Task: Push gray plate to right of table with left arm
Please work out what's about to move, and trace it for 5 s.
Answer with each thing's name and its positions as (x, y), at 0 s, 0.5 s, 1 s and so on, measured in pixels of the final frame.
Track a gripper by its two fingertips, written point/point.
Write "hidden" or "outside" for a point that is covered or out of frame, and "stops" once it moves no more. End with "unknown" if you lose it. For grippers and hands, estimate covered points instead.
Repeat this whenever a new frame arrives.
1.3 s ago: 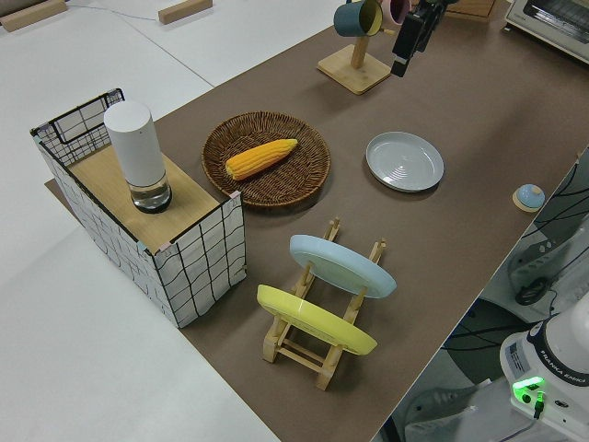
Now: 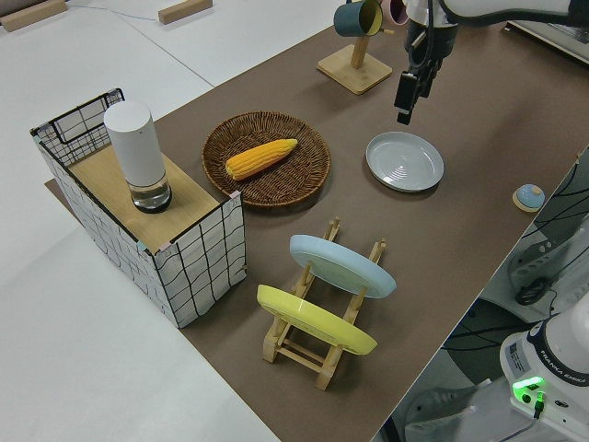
gray plate: (405, 162) (405, 162) (405, 162) (406, 160) (414, 152) (436, 133) (458, 116) (473, 105) (486, 96) stops
black robot gripper: (401, 122)/(406, 123) (393, 152)/(398, 154) (385, 182)/(390, 184) (387, 189)/(391, 191) (400, 177)/(404, 179) (425, 157)/(429, 158) (448, 138)/(453, 139) (465, 127)/(469, 128) (478, 118)/(483, 120) (473, 125)/(478, 127) (439, 122)/(443, 124)

